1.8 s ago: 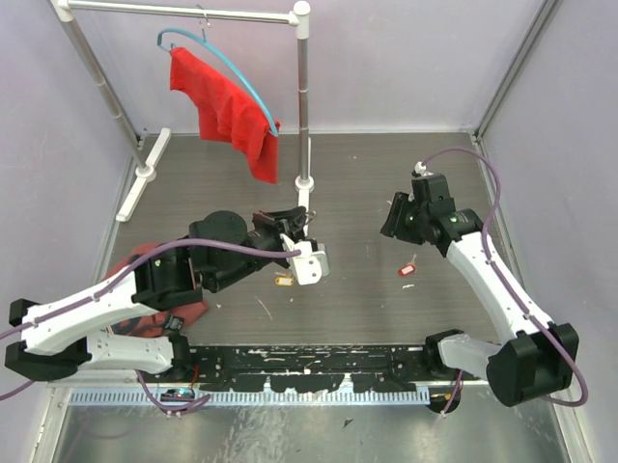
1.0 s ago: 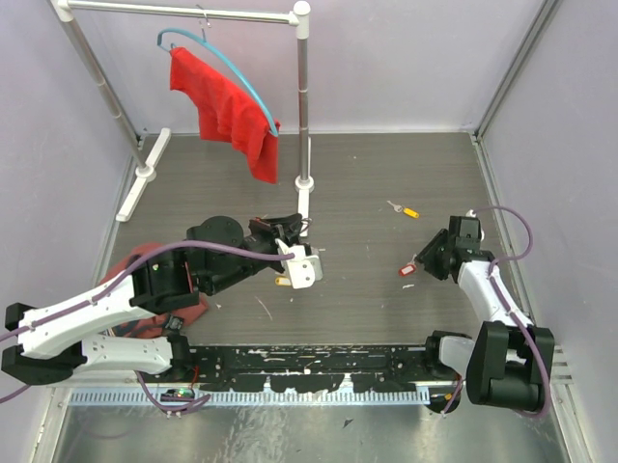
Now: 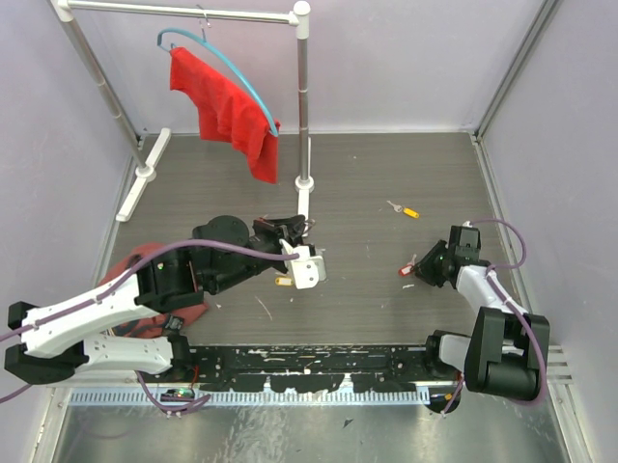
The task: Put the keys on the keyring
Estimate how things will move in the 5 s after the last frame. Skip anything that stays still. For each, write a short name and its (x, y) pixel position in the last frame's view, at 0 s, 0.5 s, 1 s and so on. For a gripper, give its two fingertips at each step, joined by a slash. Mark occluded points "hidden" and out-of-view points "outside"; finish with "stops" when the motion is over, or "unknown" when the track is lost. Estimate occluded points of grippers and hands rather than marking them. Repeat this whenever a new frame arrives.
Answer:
key with red tag: (408, 267) (415, 259) (410, 246) (355, 218) (350, 204) (345, 218) (341, 232) (338, 241) stops
metal keyring with keys: (304, 231) (306, 230) (307, 231) (307, 239) (309, 249) (315, 249) (321, 249) (325, 249) stops
robot's left gripper: (305, 220)/(305, 220) (307, 219)/(307, 219) (307, 218)/(307, 218) (308, 224)/(308, 224) (315, 238)/(315, 238) (324, 239)/(324, 239) (329, 242)/(329, 242) (332, 242)/(332, 242) stops
robot's right gripper: (413, 270)/(417, 274) (416, 270)/(416, 270) (415, 240)/(415, 240) (363, 211)/(363, 211) (354, 198)/(354, 198) (349, 221)/(349, 221) (343, 229)/(343, 229) (343, 235)/(343, 235) stops

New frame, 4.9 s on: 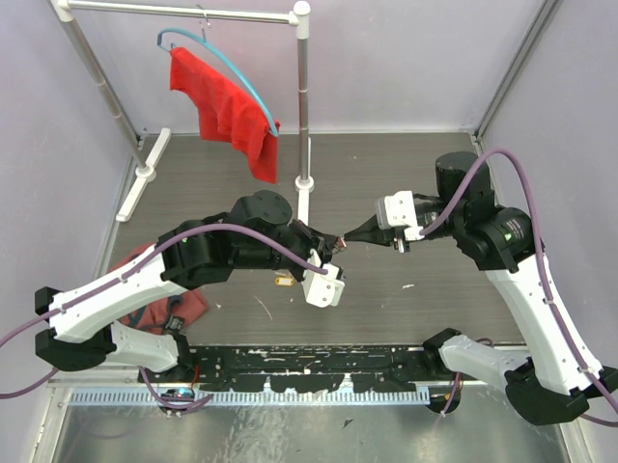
key with red tag: (341, 242) (341, 245) (341, 248) (344, 251) (347, 255) (348, 255) (347, 253) (347, 241) (347, 226) stops
metal keyring with keys: (330, 249) (330, 249) (330, 250) (332, 251) (333, 252) (334, 253) (336, 248) (339, 237) (341, 226) stops
robot's left gripper: (336, 242)/(336, 242) (337, 244)/(337, 244) (337, 244)/(337, 244) (337, 245)/(337, 245) (337, 245)/(337, 245) (338, 244)/(338, 244) (337, 239)/(337, 239) (339, 222)/(339, 222) (344, 210)/(344, 210) stops
robot's right gripper: (345, 238)/(345, 238) (345, 239)/(345, 239) (344, 244)/(344, 244) (347, 248)/(347, 248) (349, 251)/(349, 251) (355, 251)/(355, 251) (355, 257)/(353, 246) (359, 241)/(369, 218) (352, 209)/(361, 202) (351, 211)/(356, 206) (349, 214)/(352, 211)

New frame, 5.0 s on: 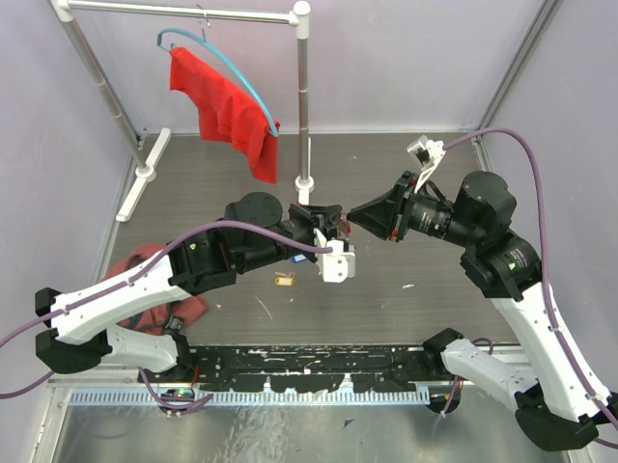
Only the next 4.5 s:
key with red tag: (346, 227) (343, 229) (341, 230) (342, 228) (348, 236) (352, 253) (348, 270) (344, 278) stops
metal keyring with keys: (338, 225) (338, 225) (338, 225) (341, 218) (352, 222) (363, 237) (362, 254) (365, 263) stops
robot's left gripper: (341, 210)/(341, 210) (341, 211)/(341, 211) (342, 211)/(342, 211) (344, 201)/(345, 221) (324, 197)/(331, 231) (291, 170)/(315, 204) (279, 179)/(308, 197) (265, 200)/(296, 207) (230, 197)/(263, 197) (184, 216)/(218, 208)
robot's right gripper: (349, 215)/(352, 212) (347, 216)/(349, 214) (347, 215)/(348, 215) (351, 214)/(351, 214) (370, 203)/(370, 203) (378, 222)/(378, 222) (373, 244)/(373, 244) (364, 241)/(380, 238) (395, 194)/(428, 200) (406, 203)/(438, 209)

